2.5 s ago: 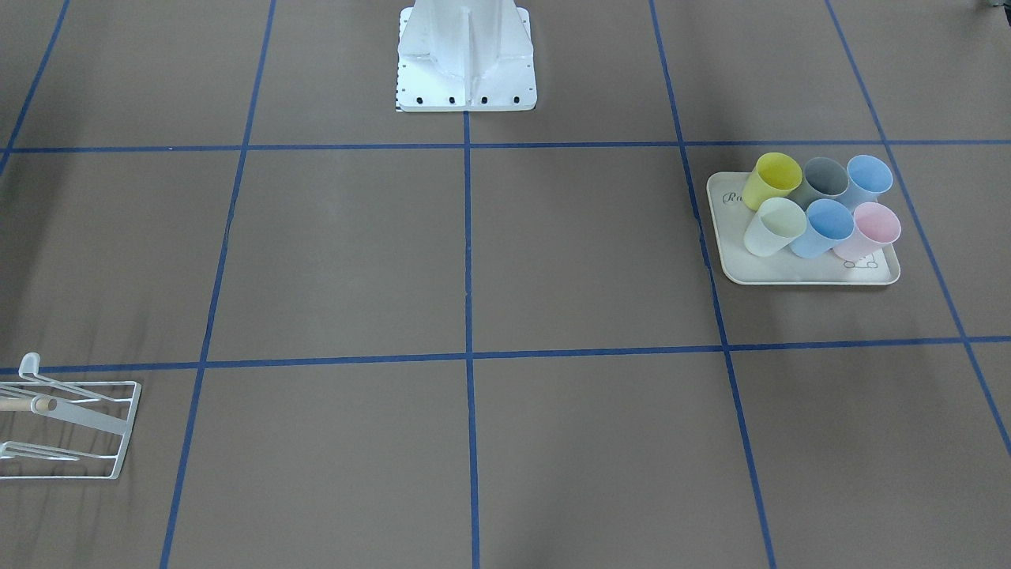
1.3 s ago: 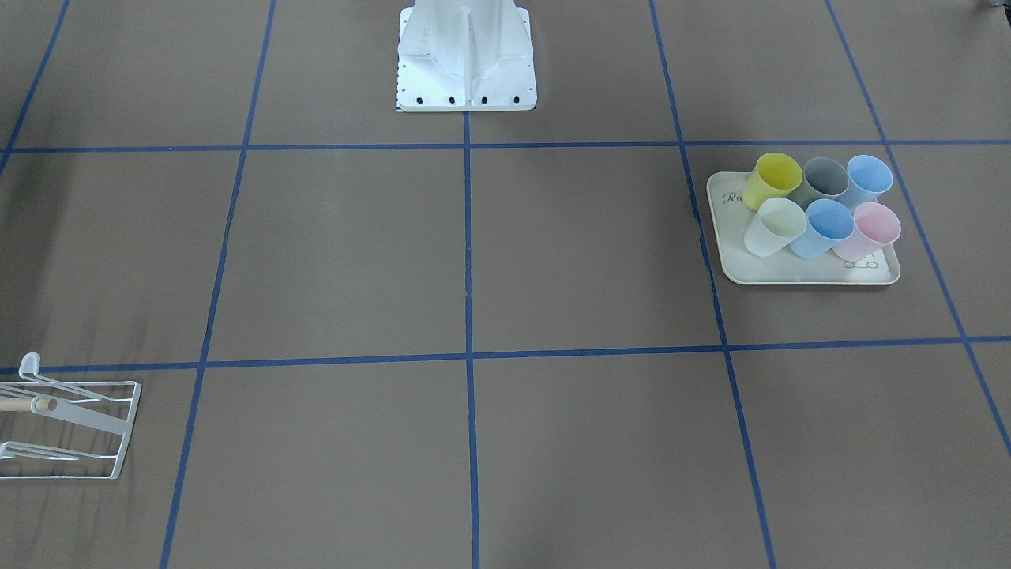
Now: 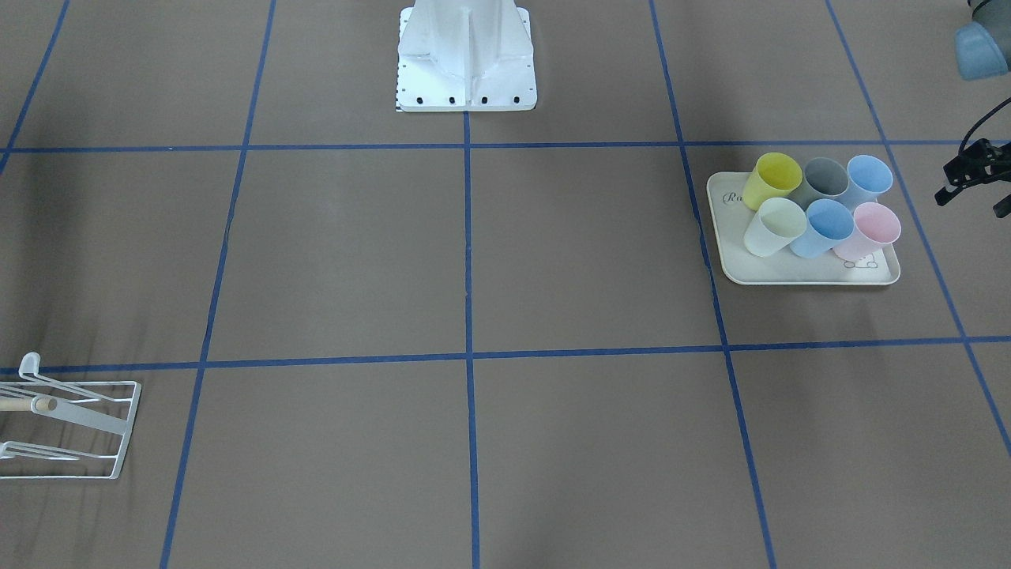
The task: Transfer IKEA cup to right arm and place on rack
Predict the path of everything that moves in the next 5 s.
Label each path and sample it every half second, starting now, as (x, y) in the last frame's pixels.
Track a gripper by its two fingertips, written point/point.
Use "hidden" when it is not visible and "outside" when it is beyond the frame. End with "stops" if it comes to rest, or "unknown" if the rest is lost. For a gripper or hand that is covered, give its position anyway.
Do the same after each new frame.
pink cup: (867, 231) (867, 231) (867, 231) (866, 231) (863, 229) (859, 228) (873, 230) (927, 242) (994, 266) (964, 291) (833, 267)
robot's left gripper: (994, 214)/(939, 203) (940, 221)/(892, 210) (919, 228)/(876, 218) (912, 236)/(878, 229) (890, 239)/(862, 234) (876, 235)/(873, 234) (882, 234)/(880, 234) (958, 241)/(956, 241) outside (1008, 287)/(1007, 287) (828, 300)/(827, 300)
robot's right gripper: outside outside outside outside outside outside outside outside outside outside (221, 287)/(163, 297)

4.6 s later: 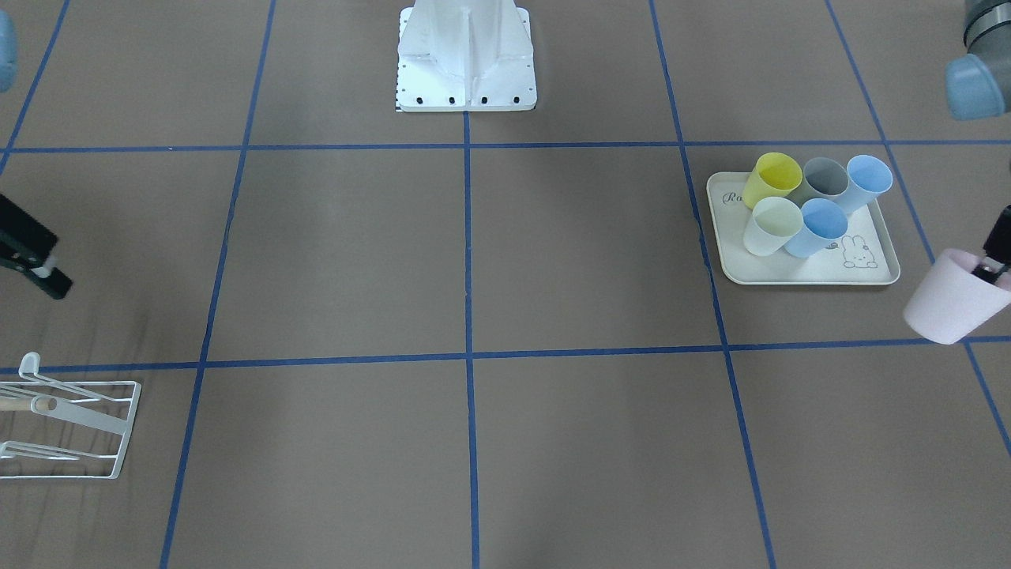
pink cup: (957, 297) (795, 258) (632, 219) (539, 196) (520, 190) (497, 181) (474, 169) (468, 165) (471, 166) (466, 163) (451, 164)
robot's left gripper: (978, 290)/(977, 290) (775, 295)/(774, 295) (577, 232)/(577, 232) (554, 197)/(555, 197) (535, 193)/(536, 193) (493, 181)/(495, 181) (470, 167)/(471, 167) (459, 159)/(460, 159) (449, 155)/(455, 155) (437, 141)/(453, 140) (443, 144)/(464, 143)
robot's right gripper: (55, 289)/outside (259, 280)/(206, 290) (378, 223)/(343, 247) (434, 165)/(411, 205) (463, 143)/(441, 187) (465, 151)/(443, 193) (466, 158)/(444, 198) (468, 157)/(446, 198) (469, 166)/(450, 200) (466, 176)/(449, 205) (447, 171)/(435, 204)

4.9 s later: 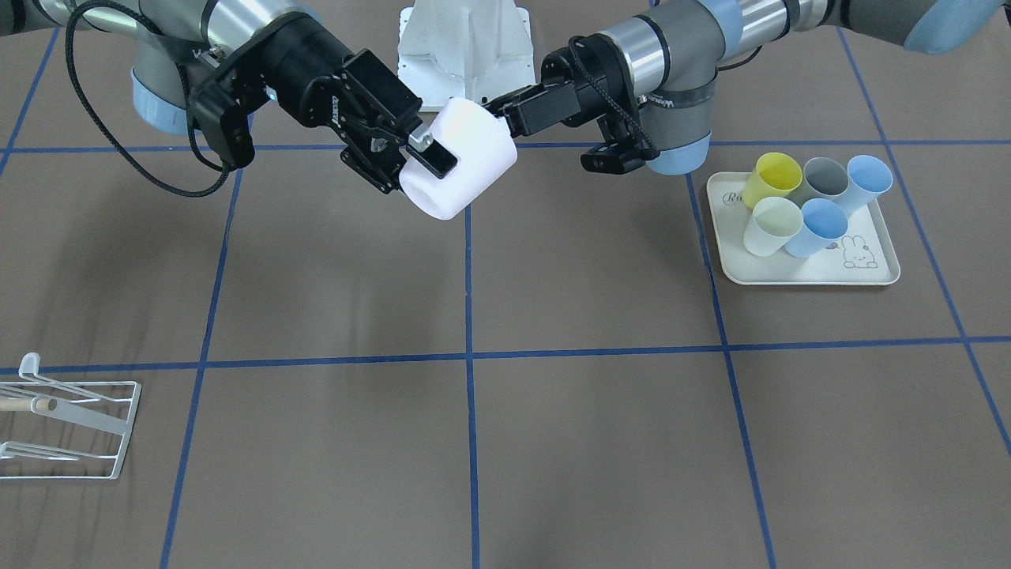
pink cup: (458, 160) (424, 181) (320, 239) (261, 272) hidden hidden hidden hidden hidden hidden hidden
robot's left gripper: (442, 143)/(462, 143) (445, 141)/(471, 140) (447, 145)/(469, 139) (450, 151)/(467, 134) (451, 170)/(451, 141) (453, 174)/(452, 145) (455, 180)/(452, 153) (464, 189)/(462, 165) (466, 192)/(464, 170) (473, 199)/(471, 179) (478, 203)/(476, 184)
robot's right gripper: (451, 170)/(439, 202) (415, 191)/(407, 222) (309, 252)/(314, 277) (159, 315)/(159, 334) outside outside outside outside outside outside outside

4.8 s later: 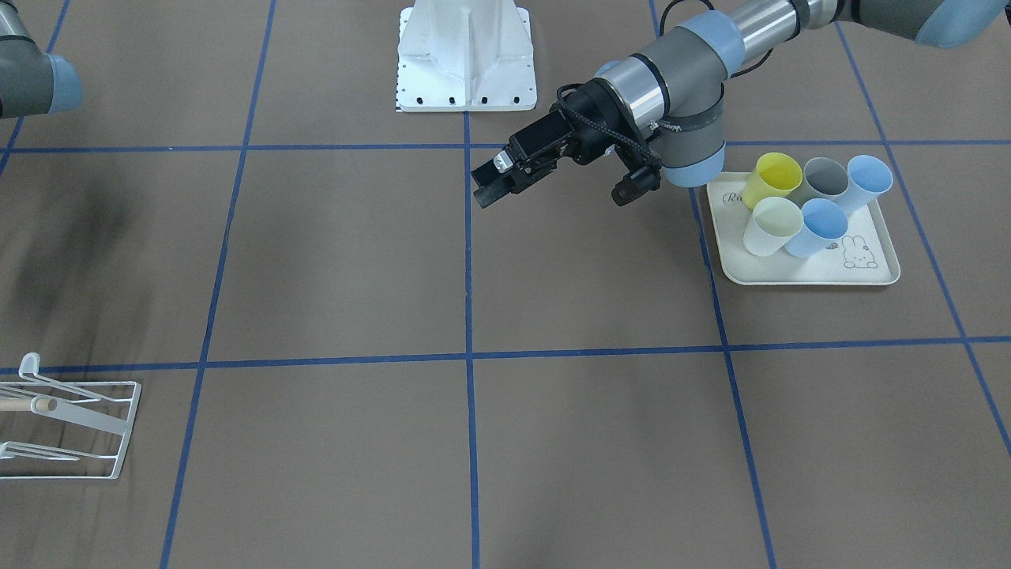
robot's left gripper: (476, 202)/(474, 183) (482, 206)/(480, 187) (484, 207)/(482, 189) (484, 207)/(482, 189) (487, 209)/(484, 191) (486, 206)/(484, 188) (564, 204)/(555, 181) (749, 225)/(732, 196) (851, 260)/(819, 238) (935, 286)/(880, 271) (979, 264)/(908, 255)
robot's right gripper: outside outside outside outside outside outside outside (7, 295)/outside (76, 265)/(24, 273) (156, 245)/(115, 253) (183, 245)/(146, 251)

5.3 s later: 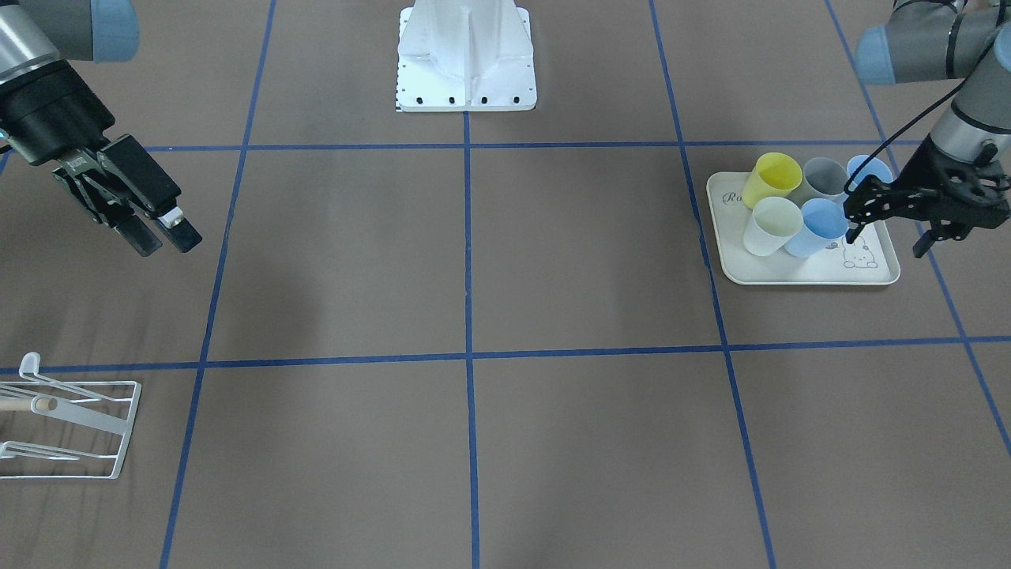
blue cup: (817, 228) (817, 228) (817, 228) (817, 228) (817, 228) (833, 228) (853, 229) (880, 240) (904, 273) (808, 271) (712, 269)
robot's left gripper: (917, 255)/(854, 242) (890, 240)/(831, 224) (882, 235)/(832, 219) (865, 233)/(823, 219) (850, 232)/(821, 221) (842, 233)/(822, 226) (842, 226)/(841, 226) (915, 237)/(914, 237) (947, 275)/(946, 275) (879, 282)/(878, 282) (735, 271)/(735, 271)
robot's right gripper: (195, 246)/(157, 252) (202, 246)/(164, 252) (209, 242)/(170, 248) (212, 239)/(174, 247) (214, 237)/(175, 244) (217, 235)/(178, 243) (218, 233)/(180, 242) (223, 229)/(185, 239) (237, 223)/(197, 236) (262, 215)/(219, 234) (316, 213)/(285, 244)

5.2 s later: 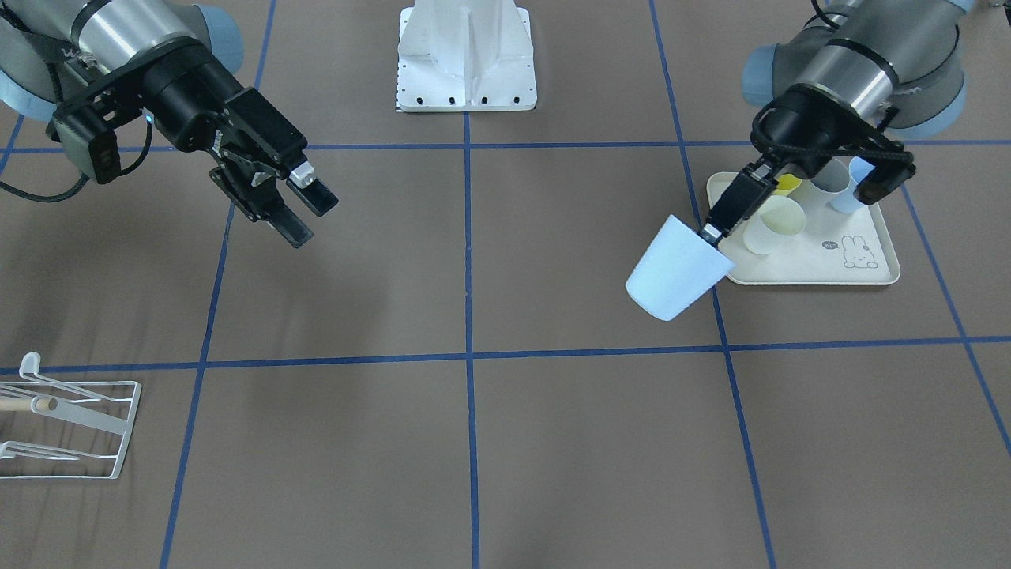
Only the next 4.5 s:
blue cup: (678, 269) (619, 246) (560, 224) (505, 202) (466, 183) (446, 182) (436, 181) (426, 181) (418, 182) (414, 185)
robot's left gripper: (690, 261)/(690, 261) (625, 246)/(626, 245) (552, 223)/(552, 223) (506, 200)/(506, 200) (469, 183)/(469, 183) (450, 181)/(450, 181) (432, 176)/(433, 176) (427, 178)/(428, 178) (421, 179)/(422, 179) (418, 184)/(418, 184)
robot's right gripper: (332, 208)/(308, 240) (403, 180)/(384, 215) (421, 181)/(410, 217) (421, 183)/(412, 220) (421, 185)/(412, 221) (421, 185)/(412, 221) (421, 185)/(412, 221) (419, 186)/(410, 222) (418, 187)/(410, 223) (421, 198)/(415, 225)

